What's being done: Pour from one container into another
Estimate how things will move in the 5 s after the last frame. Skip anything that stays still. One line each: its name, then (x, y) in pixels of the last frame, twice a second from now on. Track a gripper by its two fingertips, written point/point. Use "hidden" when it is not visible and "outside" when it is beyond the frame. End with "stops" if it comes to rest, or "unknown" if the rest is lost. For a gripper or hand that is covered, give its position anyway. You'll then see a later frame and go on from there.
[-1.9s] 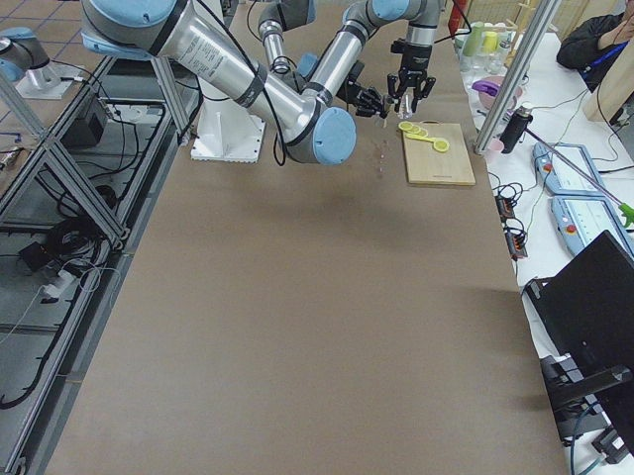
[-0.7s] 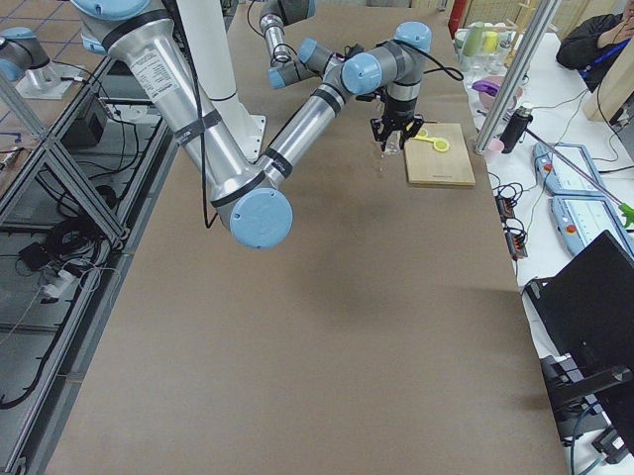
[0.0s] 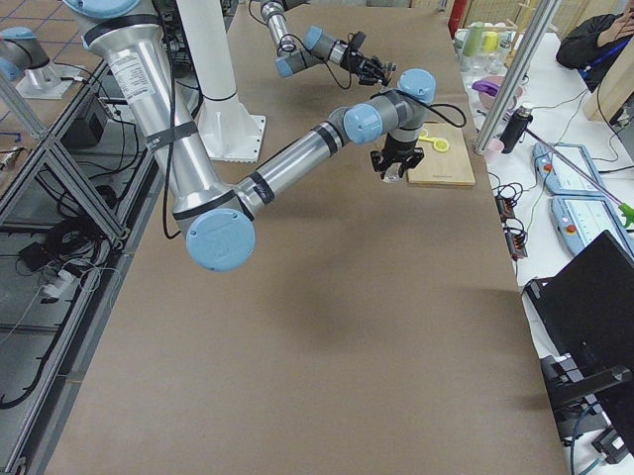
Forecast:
clear glass cup: (391, 172) (389, 200) hidden hidden hidden hidden hidden hidden hidden hidden hidden
metal jigger: (389, 78) (385, 59) (376, 52) (367, 45) (359, 40) (357, 42) (354, 46) (352, 51) (352, 56) (351, 62) (351, 65)
robot's left gripper: (391, 80)/(389, 84) (389, 60)/(387, 63) (378, 49)/(376, 51) (367, 44)/(366, 46) (362, 42)/(361, 45) (359, 45)/(358, 48) (358, 48)/(358, 50) (355, 54)/(355, 56) (354, 61)/(354, 63) (354, 65)/(354, 67) (354, 67)/(354, 69)
robot's right gripper: (383, 177)/(399, 176) (380, 204)/(396, 203) (375, 223)/(391, 221) (368, 247)/(383, 244) (370, 258)/(385, 255) (387, 253)/(402, 250) (390, 251)/(404, 247) (390, 249)/(404, 248) (391, 247)/(406, 246) stops

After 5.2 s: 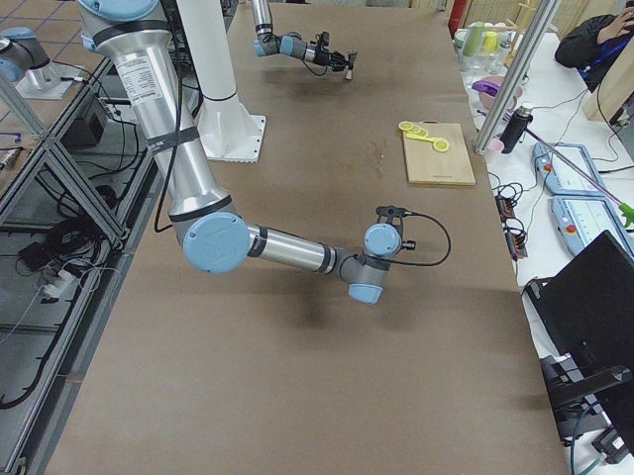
robot's left gripper: (354, 67)/(354, 69) (353, 68)/(353, 70) (352, 68)/(352, 73) (350, 65)/(350, 74) (347, 56)/(348, 66) (346, 42)/(346, 52) (349, 36)/(350, 47) (363, 26)/(364, 38) (372, 18)/(371, 28) (368, 12)/(368, 21) (355, 4)/(355, 12)
robot's right gripper: (388, 244)/(403, 246) (386, 246)/(400, 248) (384, 245)/(398, 247) (380, 243)/(401, 247) (378, 241)/(404, 245) (379, 231)/(406, 236) (394, 213)/(421, 220) (436, 207)/(462, 219) (458, 218)/(481, 236) (447, 239)/(465, 262) (425, 259)/(434, 286)

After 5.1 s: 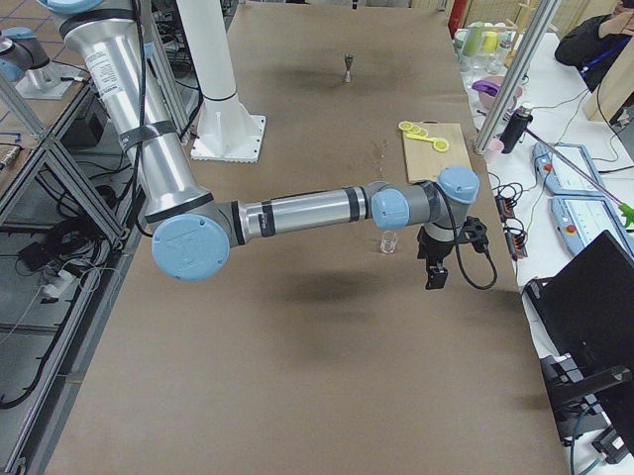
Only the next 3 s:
robot's left gripper: (353, 4)/(353, 11) (350, 2)/(351, 8) outside/(349, 6) outside/(340, 4) outside stops
robot's right gripper: (421, 259)/(429, 287) (393, 260)/(393, 290) (373, 284)/(367, 317) (371, 296)/(364, 329) stops

